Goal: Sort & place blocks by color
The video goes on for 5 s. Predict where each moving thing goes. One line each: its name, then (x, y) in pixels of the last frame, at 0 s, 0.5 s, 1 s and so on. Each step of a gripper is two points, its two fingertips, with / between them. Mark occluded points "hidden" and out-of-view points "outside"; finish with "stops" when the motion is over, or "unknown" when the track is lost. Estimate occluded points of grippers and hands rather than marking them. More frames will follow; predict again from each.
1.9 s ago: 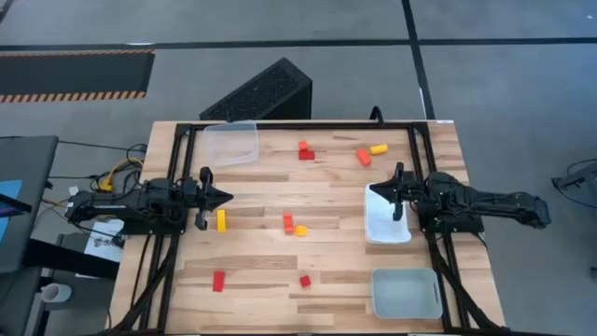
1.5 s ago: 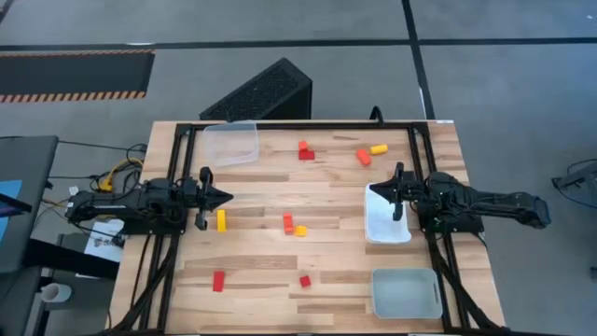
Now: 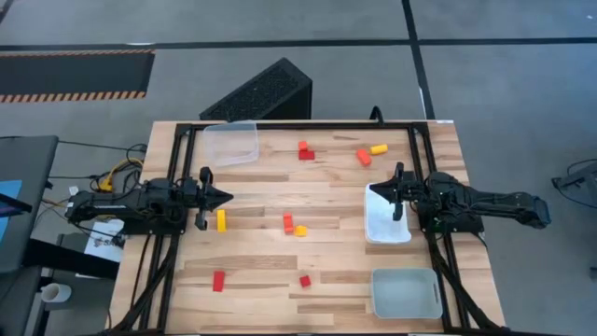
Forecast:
robot's left gripper: (234, 198)/(234, 198) (234, 198)/(234, 198) (234, 198)/(234, 198) (234, 198)/(234, 198) (234, 198)/(234, 198) (234, 195)/(234, 195) (232, 185)/(232, 185) (232, 180)/(232, 180) (261, 191)/(261, 191) (284, 189)/(285, 191) (284, 180)/(285, 189)

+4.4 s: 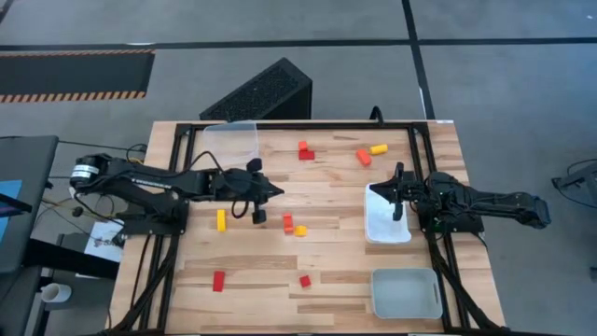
robot's left gripper: (283, 191)/(283, 191) (284, 180)/(286, 188) (276, 172)/(279, 181) (265, 180)/(269, 188) (225, 186)/(231, 191) (215, 202)/(223, 205) (215, 207)/(228, 213) (213, 212)/(229, 217) (214, 203)/(229, 208) (212, 208)/(228, 210) (210, 221)/(227, 223)

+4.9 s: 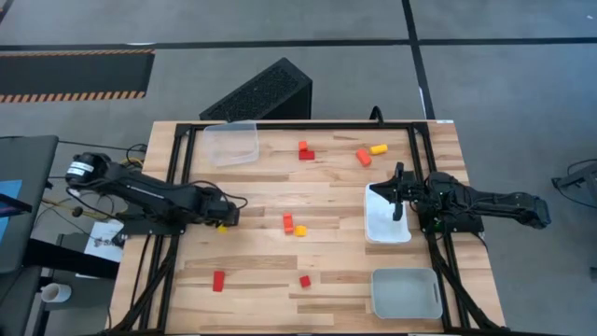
long yellow block: (221, 220) (221, 221) (223, 173) (226, 126) (226, 123) hidden (236, 148) stops
robot's left gripper: (212, 220)/(229, 222) (215, 220)/(227, 221) (227, 203)/(230, 204) (225, 114)/(229, 115) (229, 134)/(232, 136) (231, 140)/(235, 142) (232, 130)/(240, 136) (249, 124)/(256, 133) (255, 144)/(259, 154) (252, 159)/(254, 173) (250, 152)/(254, 165)
robot's right gripper: (369, 188)/(370, 186) (369, 188)/(370, 186) (369, 188)/(370, 186) (369, 188)/(370, 186) (369, 188)/(370, 186) (369, 188)/(370, 186) (369, 188)/(370, 186) (369, 188)/(370, 186) (370, 186)/(370, 184) (378, 175)/(378, 173) (387, 158)/(387, 157)

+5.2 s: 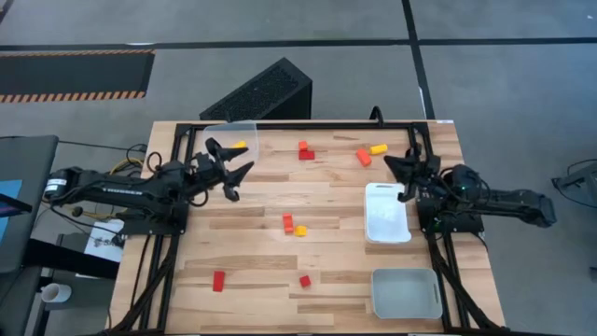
long orange block: (364, 157) (364, 157) (364, 157) (364, 157) (364, 157) (364, 157) hidden (379, 199) hidden hidden (383, 216)
robot's left gripper: (248, 148)/(254, 160) (249, 137)/(257, 148) (252, 139)/(259, 150) (254, 141)/(259, 152) stops
robot's right gripper: (383, 158)/(384, 156) (368, 162)/(368, 159) (356, 154)/(360, 148) (358, 149)/(367, 144) (356, 156)/(365, 151) (357, 165)/(367, 160) (358, 161)/(362, 157) (369, 192)/(373, 185) (381, 215)/(387, 210) stops

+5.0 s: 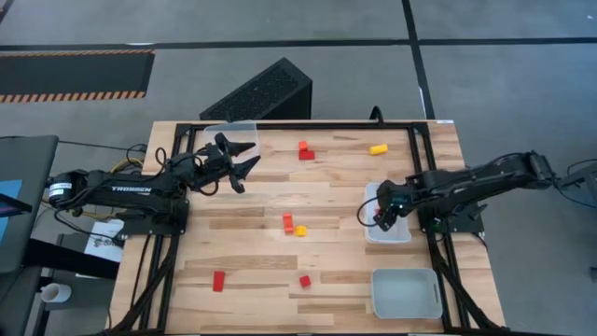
long red block: (307, 155) (307, 155) (307, 155) (306, 155) (303, 155) (302, 159) (301, 161) (300, 161) (300, 161) (300, 161) (306, 186)
robot's left gripper: (256, 144)/(260, 155) (256, 145)/(261, 156) (258, 148)/(261, 159) (258, 148)/(262, 160) (258, 148)/(262, 160) (258, 149)/(262, 161) (258, 149)/(262, 161) (264, 157)/(269, 168) (283, 144)/(290, 153) (293, 148)/(300, 156) (302, 171)/(307, 179)
robot's right gripper: (380, 219)/(389, 212) (352, 182)/(358, 172) (326, 171)/(331, 162) (311, 157)/(316, 148) (306, 161)/(310, 152) (308, 170)/(312, 161) (308, 171)/(313, 162) (308, 172)/(312, 162) (318, 182)/(321, 171) (325, 199)/(328, 187) (328, 201)/(331, 188)

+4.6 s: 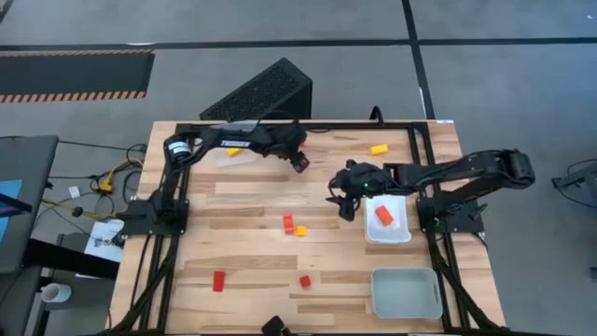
long red block: (300, 161) (307, 192) (308, 195) (308, 195) (308, 195) (308, 195) (308, 195) (308, 195) hidden hidden hidden
robot's left gripper: (294, 149)/(301, 157) (305, 177)/(309, 186) (302, 162)/(307, 174) (272, 160)/(275, 172) (273, 170)/(275, 182) (272, 165)/(274, 178) (273, 175)/(272, 189) (248, 168)/(248, 182) stops
robot's right gripper: (326, 200)/(329, 188) (328, 200)/(331, 188) (324, 194)/(328, 182) (310, 182)/(317, 173) (298, 187)/(306, 180) (304, 187)/(313, 180) (303, 196)/(312, 189) (302, 193)/(312, 188) (299, 193)/(309, 188) stops

